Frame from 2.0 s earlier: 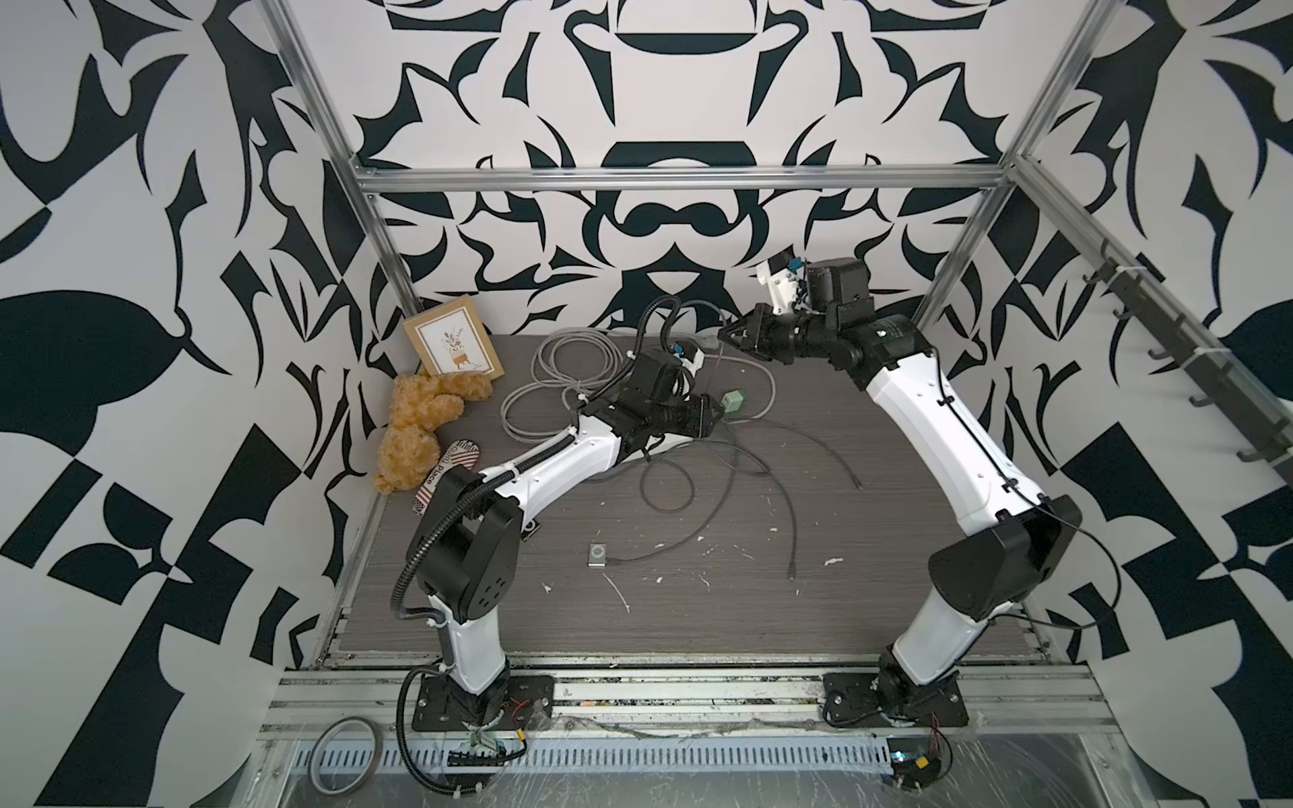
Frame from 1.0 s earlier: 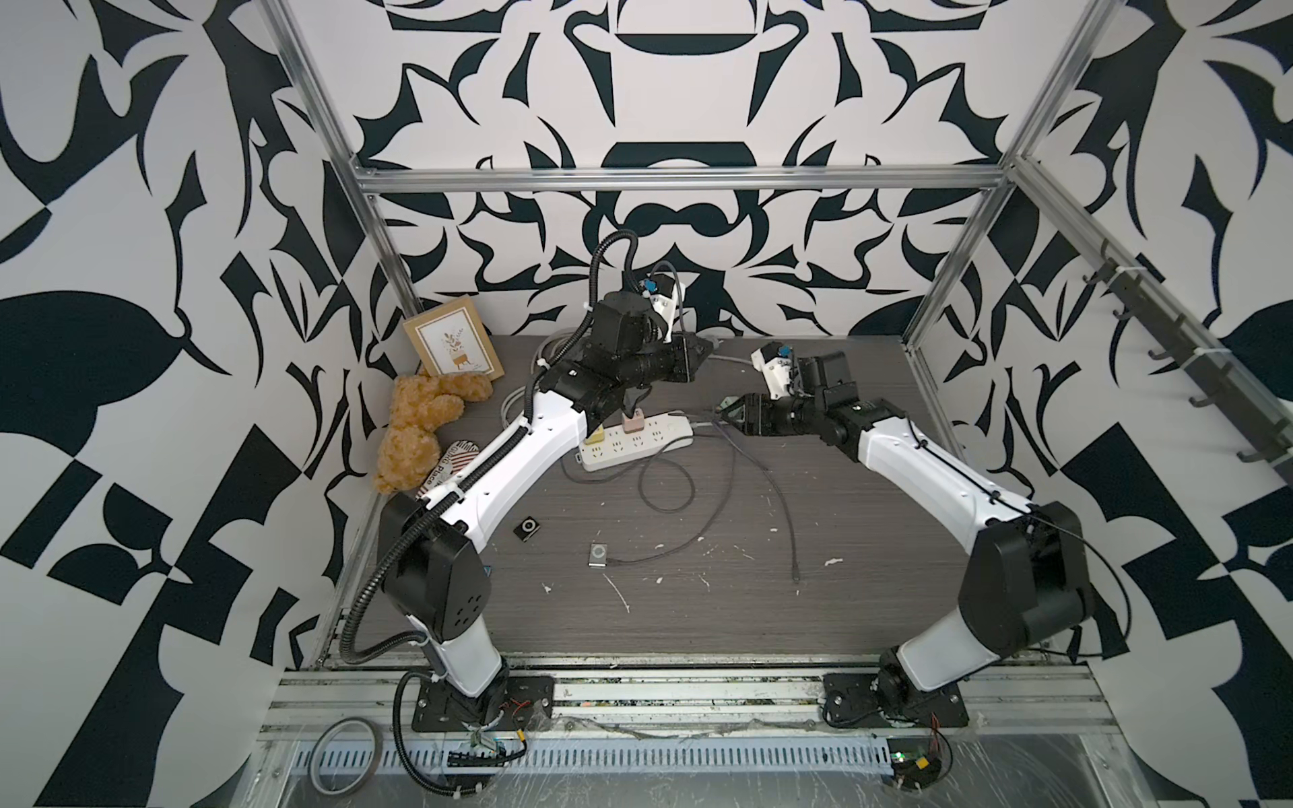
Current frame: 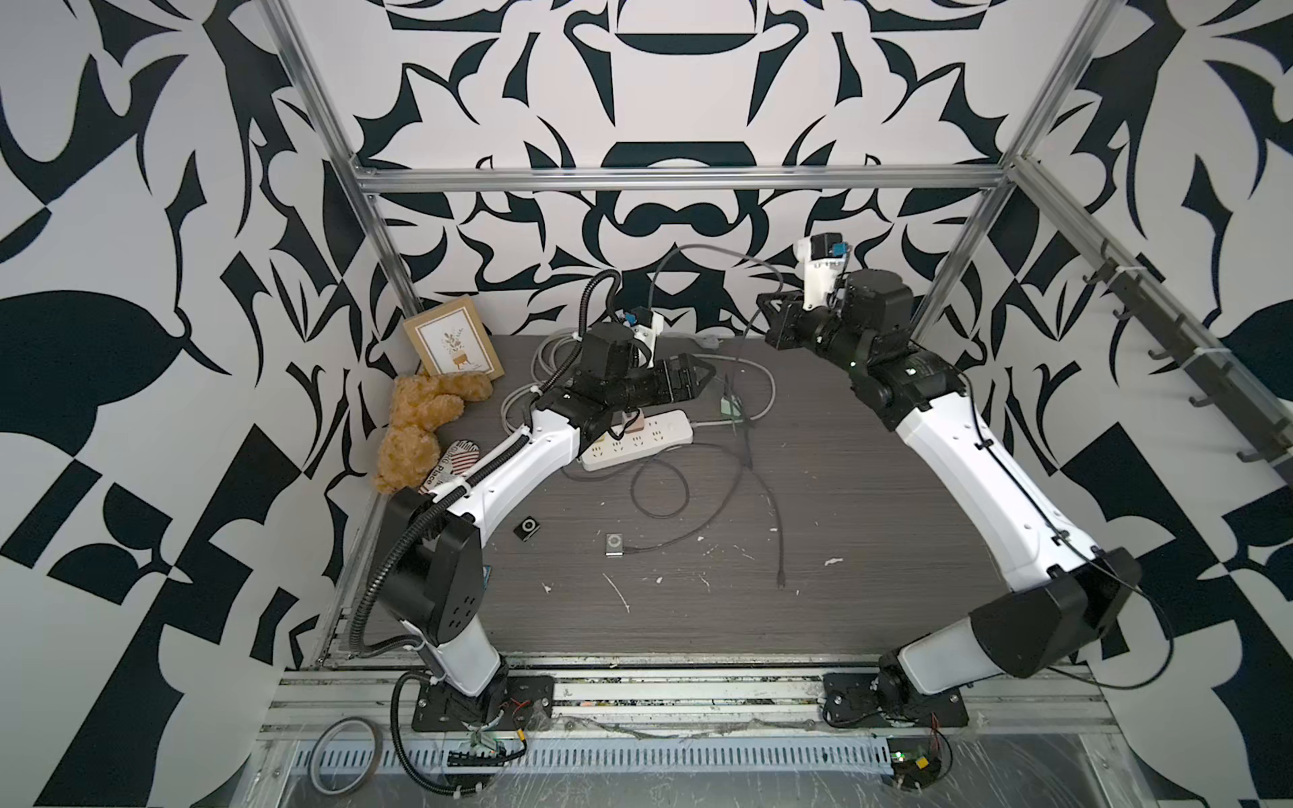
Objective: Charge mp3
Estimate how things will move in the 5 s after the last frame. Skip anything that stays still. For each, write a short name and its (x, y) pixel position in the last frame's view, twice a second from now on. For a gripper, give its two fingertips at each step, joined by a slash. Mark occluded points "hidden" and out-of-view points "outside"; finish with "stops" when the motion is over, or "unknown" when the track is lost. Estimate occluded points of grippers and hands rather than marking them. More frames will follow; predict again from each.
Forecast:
gray charging cable: (711, 319) (717, 349) (719, 343) (722, 336) (726, 333) (729, 338) (734, 383) (726, 434) (727, 452) stops
robot's left gripper: (678, 378)/(715, 370) (703, 390)/(740, 389) (709, 397)/(744, 397) (718, 402)/(725, 402) (702, 402)/(731, 403) (714, 390)/(726, 391) (727, 385)/(729, 386) (734, 382)/(735, 382) (728, 386)/(730, 386) stops
robot's right gripper: (758, 298)/(759, 298) (754, 306)/(755, 306) (750, 304)/(750, 304) (748, 306)/(748, 306) (751, 305)/(752, 306) (745, 306)/(746, 306) (776, 327)/(786, 338) (777, 428)/(792, 439) (777, 431)/(788, 434) (735, 453)/(749, 454) (736, 445)/(751, 446)

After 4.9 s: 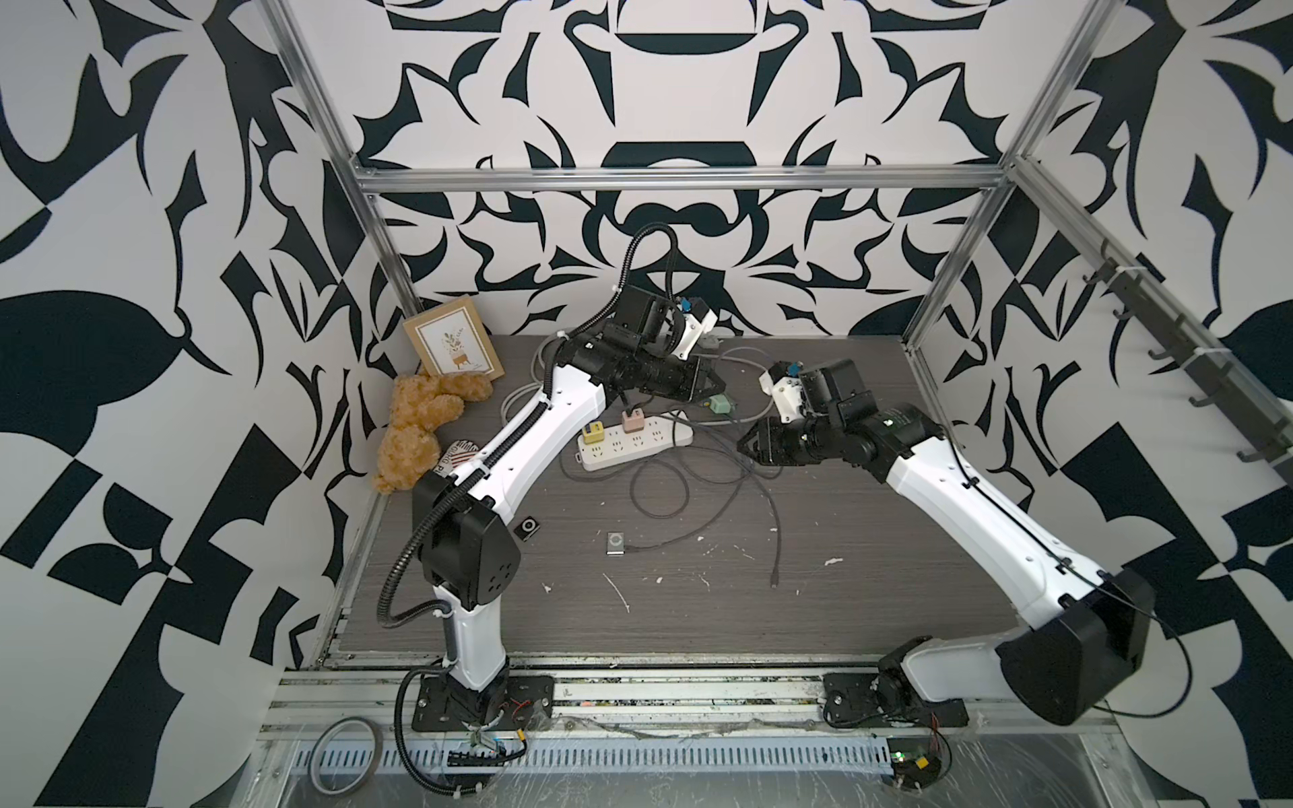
gray charging cable: (729, 454) (731, 452) (776, 438) (766, 430) (764, 428) (764, 428) (764, 429) (764, 431) stops
robot's left gripper: (722, 388)/(724, 388) (726, 390)/(728, 390) (662, 317)/(695, 300) (691, 331)/(705, 306) (718, 323)/(726, 299) (733, 298)/(740, 275) (741, 304)/(747, 285) (746, 298)/(749, 288) (751, 297)/(752, 294) (742, 295)/(742, 292) (727, 308)/(727, 305)
robot's right gripper: (737, 444)/(752, 445) (740, 438)/(740, 438) (767, 347)/(768, 348) (755, 288)/(755, 288) (759, 282)/(759, 282) (759, 286)/(759, 287) (759, 287)/(759, 287) (756, 292)/(756, 293) (760, 301)/(760, 302) (769, 307)/(766, 316) (758, 313)/(753, 327)

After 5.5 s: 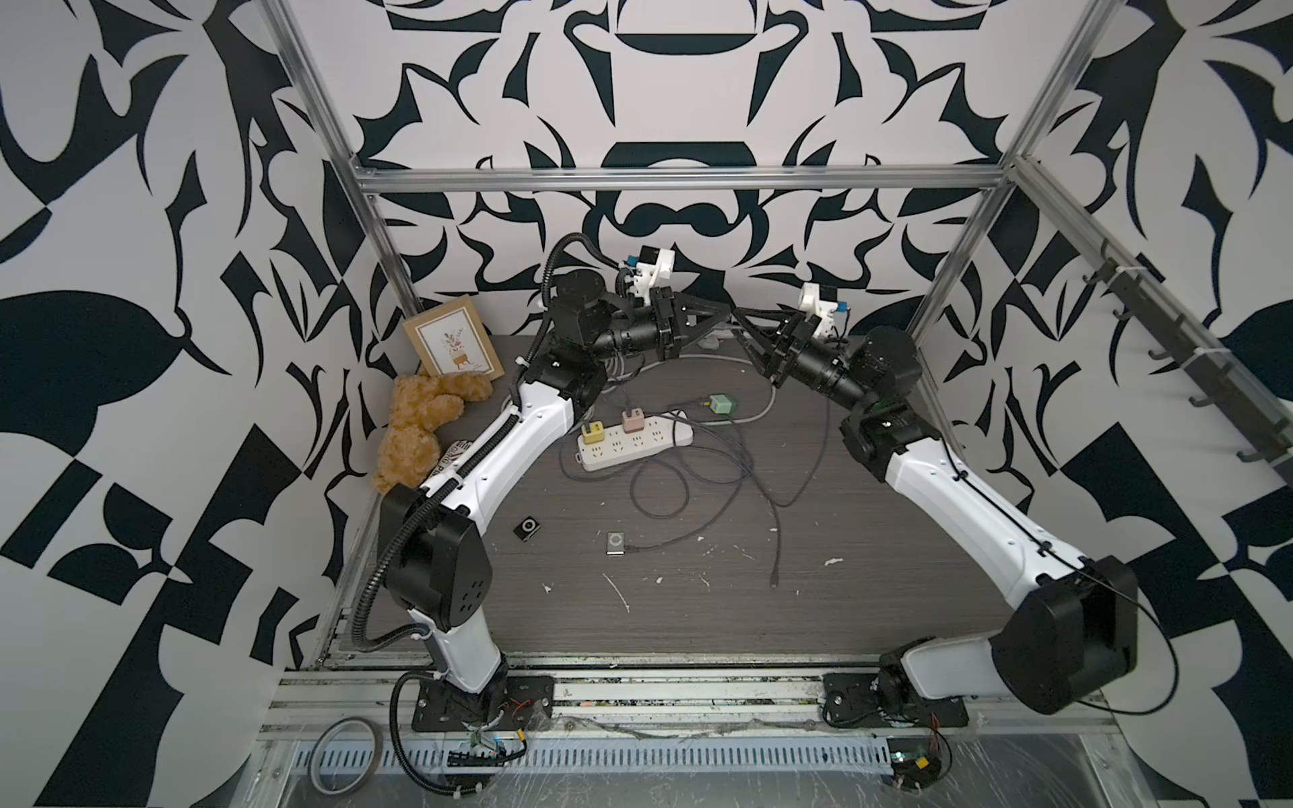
robot's left gripper: (730, 314)/(730, 312) (729, 315)/(730, 312) (729, 318)/(730, 315) (730, 320)/(731, 317) (718, 332)/(726, 311) (694, 359)/(702, 332) (701, 345)/(705, 319) (704, 336)/(707, 313) (718, 342)/(720, 319) (717, 363)/(721, 340) (722, 363)/(725, 344)
robot's right gripper: (740, 313)/(736, 325) (732, 313)/(729, 322) (731, 317)/(729, 322) (730, 322)/(728, 327) (730, 336)/(730, 336) (739, 320)/(739, 320) (733, 323)/(733, 324) (731, 326)/(731, 326) (725, 332)/(725, 332) (726, 353)/(726, 353) (728, 355)/(729, 354)

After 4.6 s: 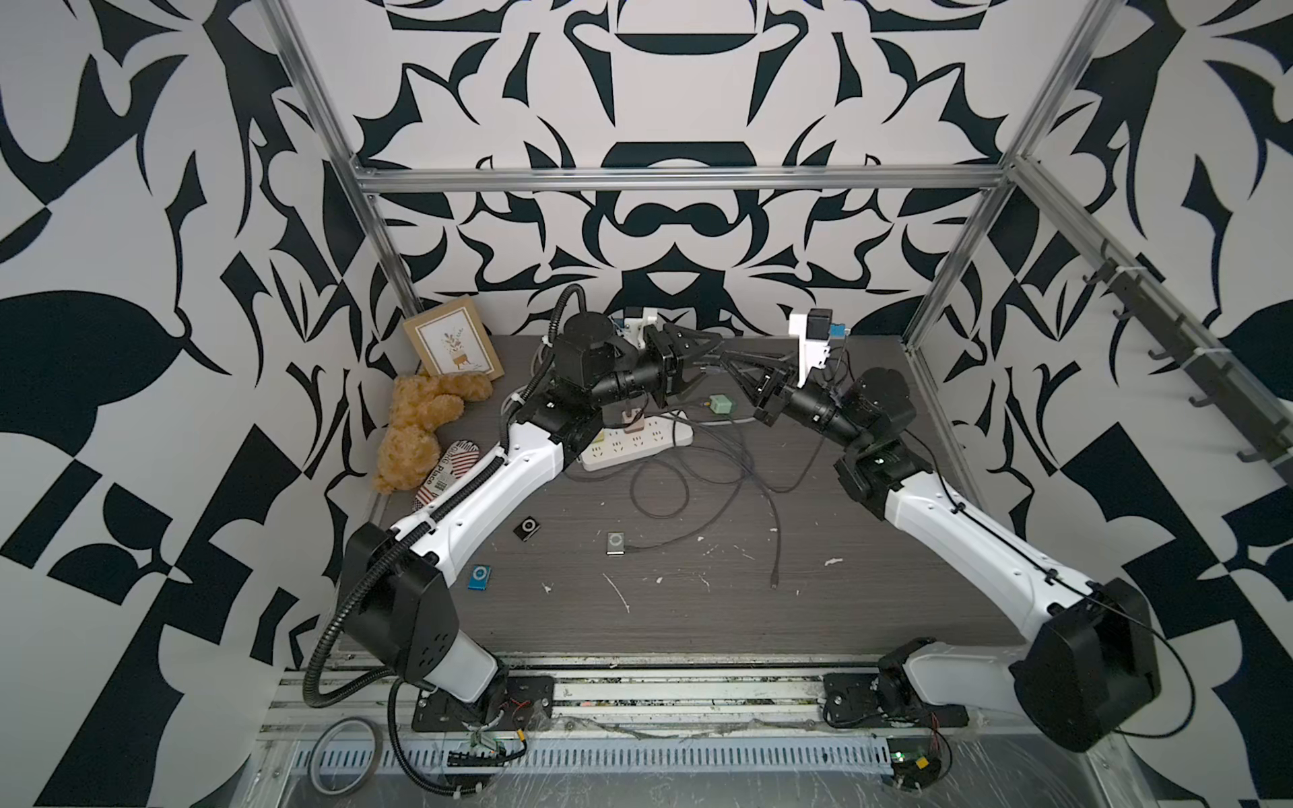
gray charging cable: (756, 448) (756, 448) (750, 451) (742, 455) (733, 460) (727, 461) stops
robot's left gripper: (718, 362)/(722, 339) (723, 364)/(726, 345) (727, 362)/(728, 356) (720, 343)/(721, 338) (718, 310)/(720, 309) (711, 311)/(714, 311) (700, 301)/(702, 300) (700, 321)/(702, 321) stops
robot's right gripper: (725, 358)/(726, 357) (728, 355)/(728, 354) (723, 359)/(723, 359) (738, 351)/(745, 350) (727, 349)/(720, 363) (718, 333)/(708, 348) (699, 347)/(689, 361) (715, 329)/(704, 342) (723, 326)/(716, 334) (726, 336)/(716, 347) (718, 345)/(709, 357)

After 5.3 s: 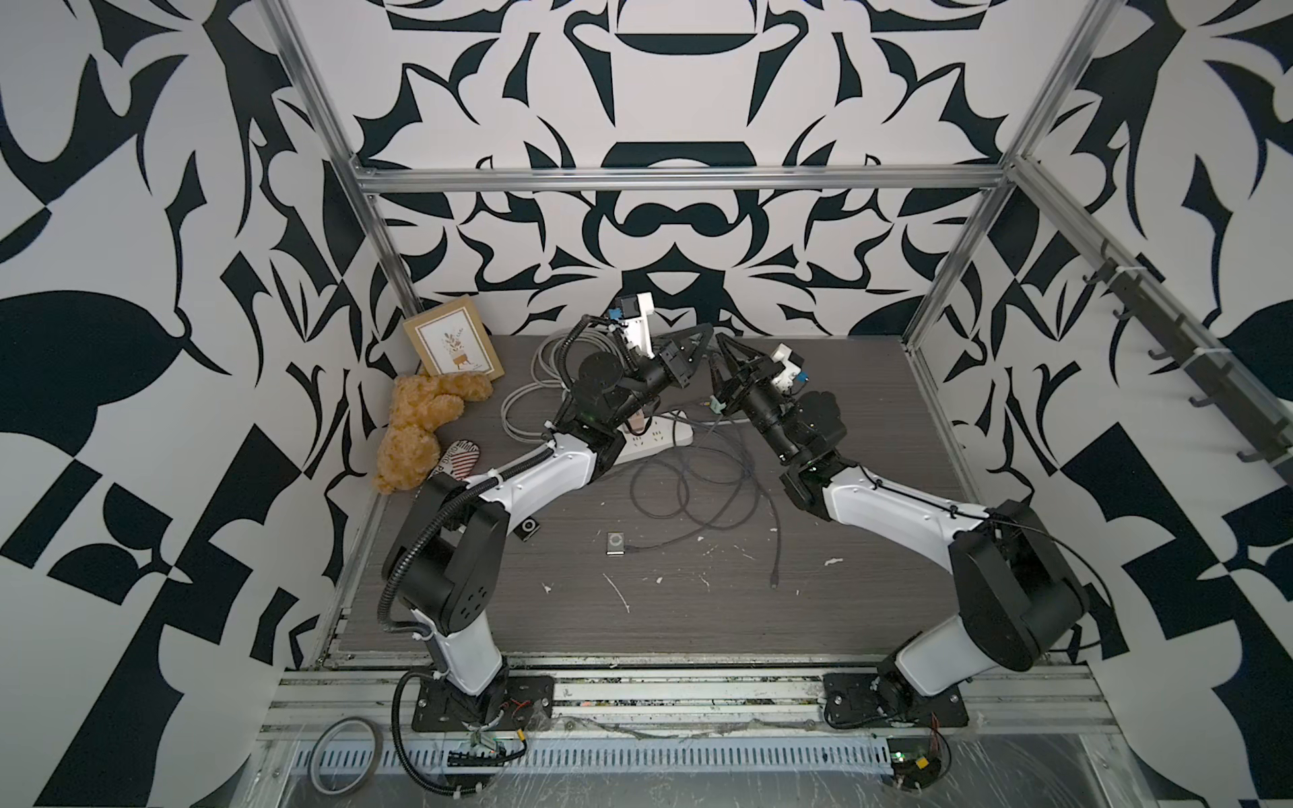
robot's left gripper: (709, 328)/(712, 328) (714, 331)/(716, 331) (688, 340)/(702, 321) (704, 356)/(712, 325) (717, 347)/(720, 328) (719, 346)/(720, 341) (717, 341)/(718, 337) (720, 334)/(721, 331) (719, 334)/(720, 331) (717, 336)/(718, 333) (714, 345)/(716, 340)
robot's right gripper: (722, 335)/(713, 347) (720, 339)/(719, 340) (748, 326)/(748, 327) (734, 329)/(734, 329) (732, 333)/(732, 333) (729, 336)/(729, 336) (732, 339)/(730, 343) (734, 341)/(730, 349) (726, 337)/(723, 341) (720, 339)/(717, 344) (715, 348)/(715, 349)

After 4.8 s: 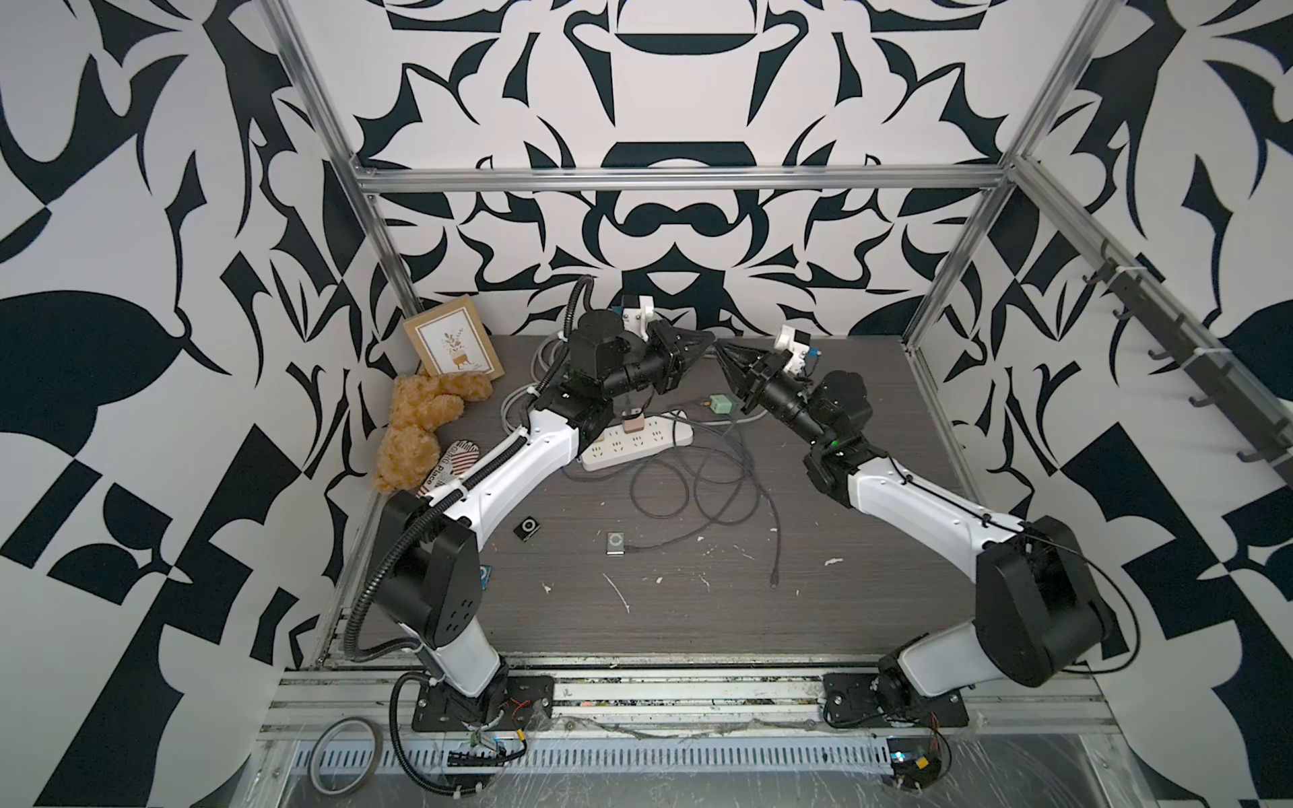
robot's left gripper: (715, 342)/(717, 339) (676, 364)/(693, 332) (544, 420)/(570, 381) (527, 497)/(561, 460) (536, 571)/(564, 541) (542, 548)/(570, 524) (541, 516)/(568, 495) (513, 521)/(551, 498) (515, 528)/(548, 519) (512, 525)/(541, 520) (513, 526)/(535, 522)
robot's right gripper: (717, 345)/(716, 346) (724, 363)/(724, 364) (740, 370)/(739, 370) stops

